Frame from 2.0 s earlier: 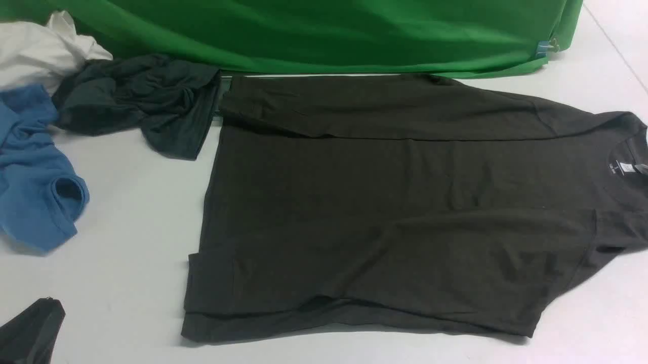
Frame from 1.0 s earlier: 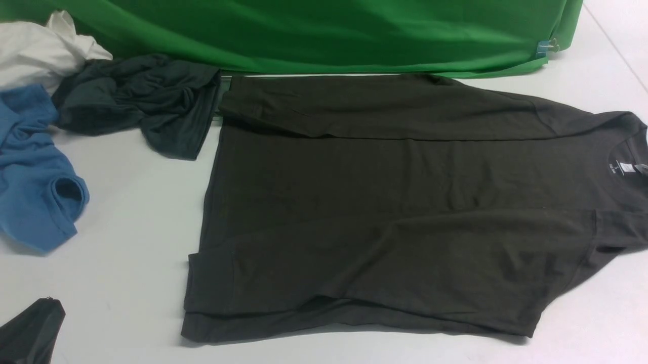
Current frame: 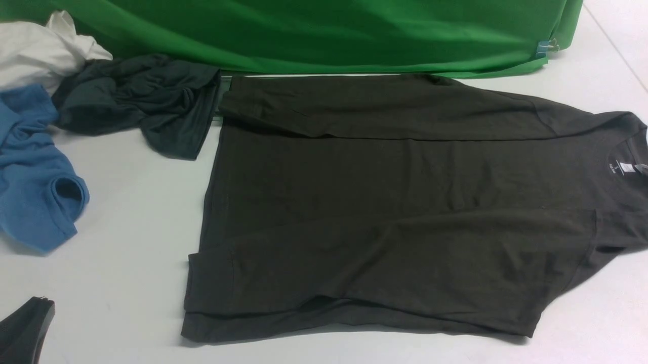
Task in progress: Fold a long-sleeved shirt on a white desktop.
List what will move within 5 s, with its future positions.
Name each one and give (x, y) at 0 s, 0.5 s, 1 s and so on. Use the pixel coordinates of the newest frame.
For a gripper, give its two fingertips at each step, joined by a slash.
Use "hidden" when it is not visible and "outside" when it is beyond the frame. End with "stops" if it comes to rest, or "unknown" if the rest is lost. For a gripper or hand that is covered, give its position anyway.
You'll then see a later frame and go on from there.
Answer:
robot's left gripper: (37, 310)/(42, 311) (6, 266)/(12, 268) outside outside outside (47, 28)/(51, 27) (189, 205)/(192, 205) (188, 183)/(195, 185) (179, 235)/(214, 257) (195, 258)/(218, 273) (199, 246)/(204, 249)
robot's right gripper: outside outside outside outside outside outside (636, 144)/outside (556, 215)/(575, 209) (540, 225)/(559, 216) (541, 211)/(560, 203) (542, 205)/(561, 197)

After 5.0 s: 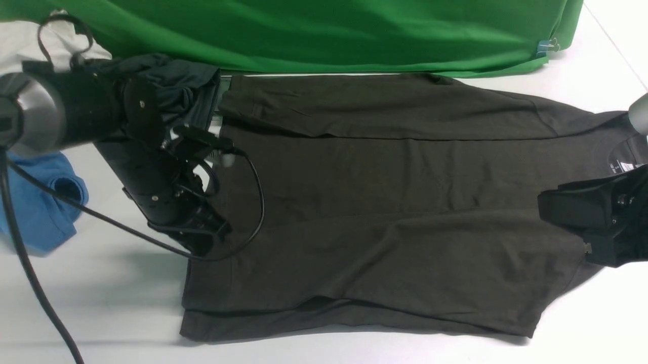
robot's left gripper: (199, 246)/(204, 249) (191, 235)/(204, 241) (182, 242)/(209, 255) (193, 257)/(204, 262) (200, 260)/(204, 262) (206, 237)/(208, 238) (220, 159)/(222, 160) (220, 113)/(223, 115) (229, 131)/(231, 132) (236, 109)/(239, 110) (226, 130)/(234, 132)
robot's right gripper: (542, 205)/(561, 197) (542, 205)/(561, 197) (542, 205)/(561, 197) (542, 204)/(561, 197) (542, 204)/(561, 197) (542, 201)/(561, 193) (545, 184)/(564, 177) (546, 178)/(565, 171) stops

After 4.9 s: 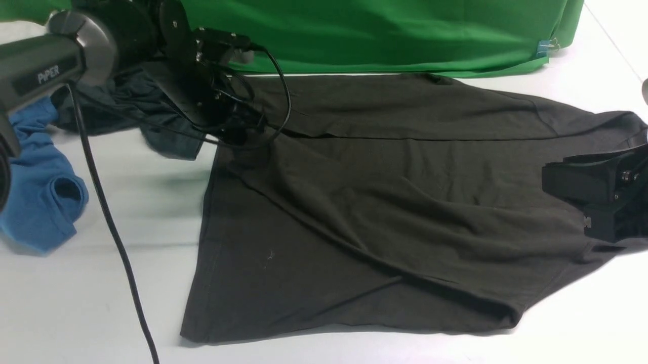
robot's left gripper: (235, 139)/(239, 140) (205, 94)/(241, 91) (220, 109)/(251, 92) (228, 111)/(252, 98) (240, 106)/(241, 106) (222, 69)/(223, 68) (213, 109)/(237, 93) (217, 112)/(246, 89) (228, 109)/(236, 104) (230, 95)/(232, 93) (235, 80)/(237, 79)
robot's right gripper: (546, 178)/(565, 171) (546, 175)/(566, 169) (538, 176)/(557, 170) (542, 151)/(562, 145) (541, 160)/(560, 154) (540, 167)/(559, 162) (539, 172)/(558, 167) (539, 170)/(559, 164) stops

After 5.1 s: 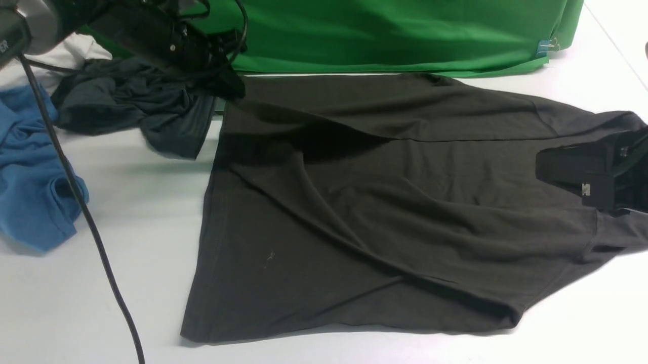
dark long-sleeved shirt: (400, 203) (400, 203) (399, 204) (397, 206) (397, 206) (397, 206) (397, 206) (395, 209) (389, 216) stops
robot's left gripper: (237, 92)/(240, 91) (232, 100)/(234, 99) (213, 87)/(215, 87) (220, 162)/(227, 163) (180, 212)/(218, 214) (170, 351)/(218, 340) (198, 333)/(221, 328) (201, 335)/(204, 335) (189, 337)/(192, 337) stops
robot's right gripper: (540, 165)/(559, 161) (540, 164)/(559, 161) (540, 164)/(559, 161) (540, 164)/(559, 161) (545, 167)/(565, 163) (549, 157)/(569, 152) (534, 211)/(558, 205) (511, 354)/(524, 304) outside/(525, 316) (482, 356)/(486, 309) (502, 357)/(502, 321)

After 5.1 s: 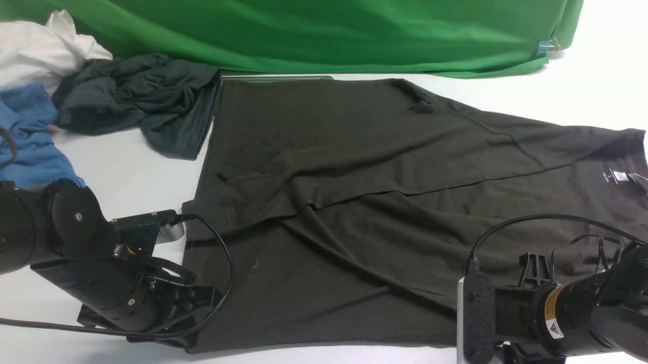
dark long-sleeved shirt: (389, 216) (390, 224) (396, 240) (403, 230) (407, 191) (403, 187) (399, 186) stops
robot's left gripper: (188, 338)/(191, 337) (185, 321)/(188, 321) (156, 345)/(160, 345) (161, 235)/(165, 235) (212, 99)/(215, 99) (215, 114)/(220, 114) (183, 62)/(231, 67) (185, 132)/(231, 139) (166, 190)/(218, 189) (157, 202)/(202, 185) (191, 207)/(212, 199)
robot's right gripper: (501, 355)/(501, 322) (523, 336)/(523, 330) outside (527, 274)/(528, 268) (498, 116)/(501, 112) (457, 127)/(462, 122) (462, 75)/(495, 52) (518, 132)/(553, 116) (555, 183)/(596, 178) (525, 169)/(565, 159) (521, 172)/(561, 161)

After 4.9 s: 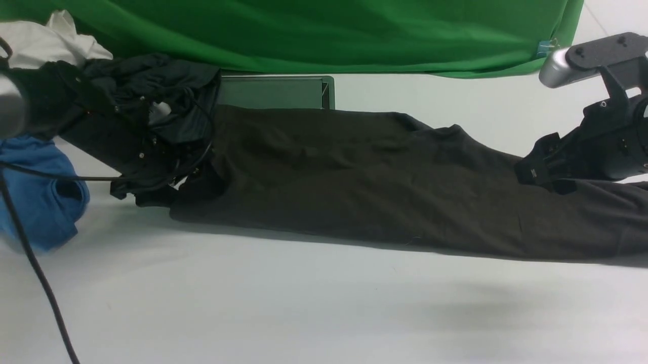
dark long-sleeved shirt: (400, 186) (380, 199) (370, 190) (435, 193) (487, 206) (491, 215) (491, 216) (491, 216) (491, 216) (492, 213) (493, 207)
robot's left gripper: (188, 206)/(220, 193) (156, 217)/(164, 215) (102, 150)/(109, 147) (462, 63)/(471, 63) (595, 217)/(624, 225) (460, 117)/(512, 142) (389, 229)/(391, 230) stops
robot's right gripper: (520, 172)/(560, 161) (533, 167)/(567, 161) (579, 127)/(581, 126) (603, 76)/(607, 75) (622, 76)/(630, 74) outside (502, 211)/(520, 196) (454, 226)/(474, 206) (468, 218)/(472, 214) (514, 168)/(516, 166) (599, 127)/(604, 125)

